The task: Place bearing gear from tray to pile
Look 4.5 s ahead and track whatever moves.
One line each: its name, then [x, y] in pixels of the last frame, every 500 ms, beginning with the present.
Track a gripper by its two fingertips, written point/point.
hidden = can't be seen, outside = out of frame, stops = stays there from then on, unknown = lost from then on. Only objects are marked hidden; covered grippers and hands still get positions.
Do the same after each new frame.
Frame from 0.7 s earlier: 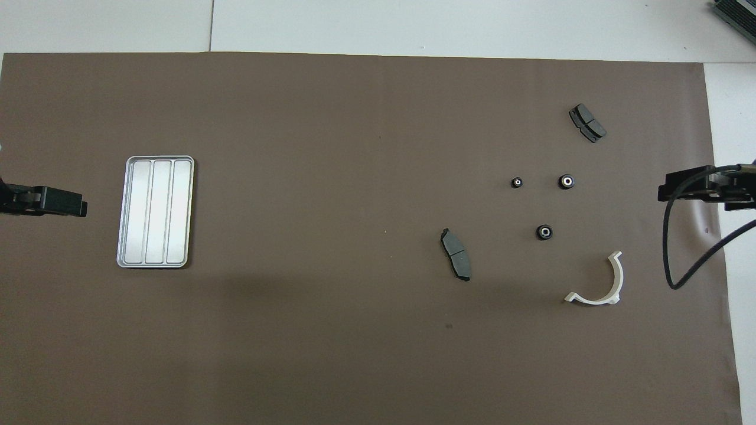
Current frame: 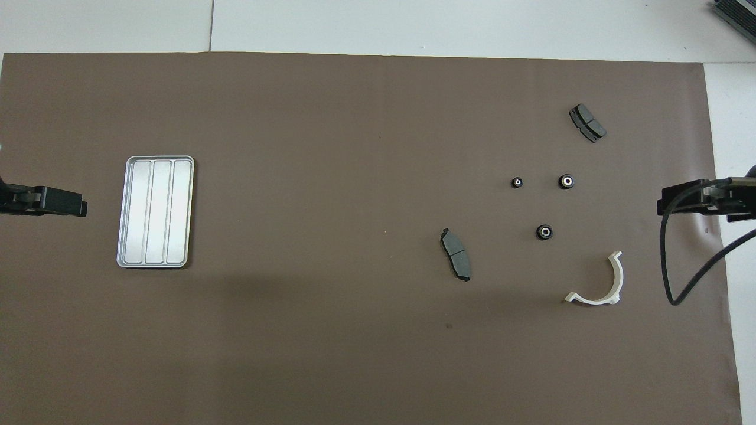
robot's left gripper: [79, 208]/[17, 207] [80, 208]/[18, 207] [81, 208]/[19, 207] [82, 208]/[20, 207] [82, 208]/[20, 207] [79, 208]/[17, 207] [58, 189]/outside [95, 159]/[30, 152] [98, 169]/[34, 161] [84, 170]/[17, 161]
robot's right gripper: [730, 214]/[664, 208] [738, 227]/[670, 221] [735, 226]/[668, 221] [731, 226]/[663, 221] [730, 226]/[662, 221] [731, 223]/[663, 219] [732, 223]/[664, 218] [730, 222]/[661, 219] [722, 228]/[655, 225] [730, 226]/[662, 222]

